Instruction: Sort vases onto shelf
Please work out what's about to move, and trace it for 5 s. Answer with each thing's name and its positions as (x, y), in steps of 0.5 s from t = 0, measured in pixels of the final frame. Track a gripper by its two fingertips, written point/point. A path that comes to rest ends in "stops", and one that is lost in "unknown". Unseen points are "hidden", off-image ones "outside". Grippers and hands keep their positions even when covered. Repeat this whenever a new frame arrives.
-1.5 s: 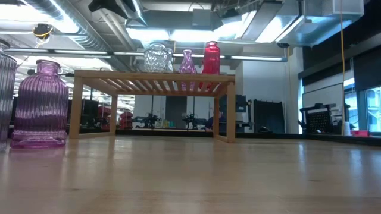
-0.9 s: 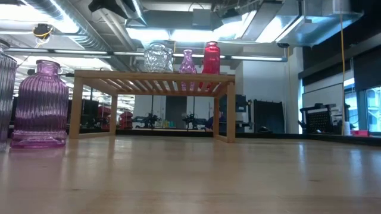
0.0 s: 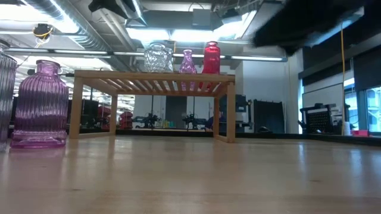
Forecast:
purple ribbed glass vase: (41, 105) (41, 105) (41, 105) (41, 105) (41, 105) (50, 106) (61, 107) (78, 108) (102, 110) (124, 111) (126, 110)
robot's left gripper: (128, 19)/(134, 13) (128, 19)/(134, 13) (127, 19)/(134, 14) (127, 18)/(133, 11) (91, 3)/outside (27, 39)/(27, 31) (10, 104)/(9, 103) (71, 111)/(74, 108) (78, 116)/(82, 117) (106, 124)/(110, 124) (101, 135)/(105, 134)
robot's right gripper: (259, 40)/(259, 40) (154, 53)/(154, 53) (89, 35)/(91, 37) (72, 46)/(80, 51) (76, 58)/(87, 63) (75, 65)/(85, 70) (82, 73)/(90, 81) (126, 88)/(132, 91) (133, 91)/(141, 91) (121, 77)/(129, 79) (117, 82)/(122, 84)

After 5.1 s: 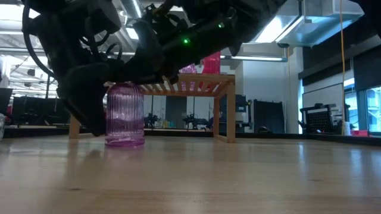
purple ribbed glass vase: (125, 110) (147, 87) (170, 64) (184, 52) stops
small clear glass vase: (1, 125) (1, 125) (1, 125) (1, 125) (1, 125) (1, 125) (1, 125) hidden hidden (10, 88) (85, 24)
robot's left gripper: (100, 135)/(104, 134) (91, 101)/(98, 96) (84, 85)/(91, 80) (86, 85)/(93, 80) (86, 84)/(93, 79) (86, 84)/(93, 79) outside outside outside outside/(4, 104) (108, 18)/(118, 8)
robot's right gripper: (118, 81)/(121, 83) (121, 69)/(125, 71) (167, 8)/(170, 10) (180, 32)/(183, 34) (178, 39)/(184, 42) (174, 25)/(182, 28) outside outside outside outside outside

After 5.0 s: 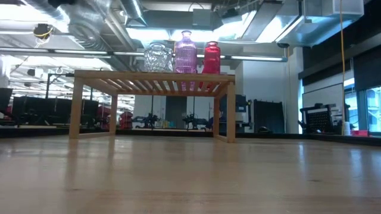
small clear glass vase: (85, 24) (107, 39) (129, 54) (142, 64) stops
robot's left gripper: (108, 18)/(118, 8) (124, 24)/(132, 19) (141, 56)/(148, 52) (146, 67)/(153, 65) (144, 65)/(152, 62) (140, 49)/(148, 46) (122, 36)/(123, 20) (34, 30)/(30, 2) outside outside outside

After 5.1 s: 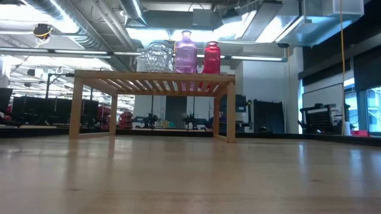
tall diamond-patterned clear vase: hidden hidden (82, 83) (105, 84) (108, 85) (135, 88) (136, 88) (145, 88) (150, 88) (153, 87) (156, 87)
robot's left gripper: outside (48, 81)/(13, 55) (118, 52)/(98, 11) (159, 42)/(149, 4) (139, 24)/outside (165, 26)/outside (163, 27)/outside (174, 38)/(153, 3) (187, 29)/outside (190, 34)/outside (188, 33)/(178, 10)

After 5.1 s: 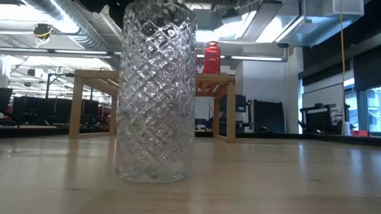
tall diamond-patterned clear vase: (157, 87) (153, 25) (126, 1) (134, 30) (138, 57) (137, 60) stops
robot's left gripper: (189, 33)/(180, 12) outside outside (136, 17)/(141, 14) (141, 47)/(146, 44) (143, 50)/(148, 46) (140, 44)/(145, 40) (137, 24)/(142, 19) (131, 7)/outside stops
robot's right gripper: outside outside outside outside outside/(194, 1) outside/(195, 4) outside/(195, 3) outside/(195, 1) outside outside outside

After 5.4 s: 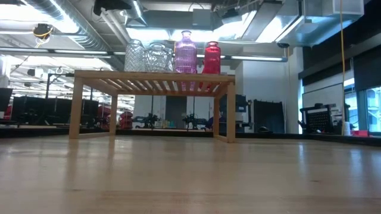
square clear glass vase: hidden hidden hidden hidden (297, 126) (262, 125) (219, 124) (204, 113) (176, 67) (156, 16) (157, 8)
robot's left gripper: (131, 8)/(136, 1) (131, 8)/(136, 1) (132, 8)/outside (132, 7)/outside (135, 4)/outside outside outside outside outside outside outside
robot's right gripper: outside outside outside outside (319, 145)/(307, 136) (276, 140)/(271, 130) (225, 111)/(217, 109) (198, 124)/(192, 125) (151, 57)/(148, 61) outside/(140, 4) outside

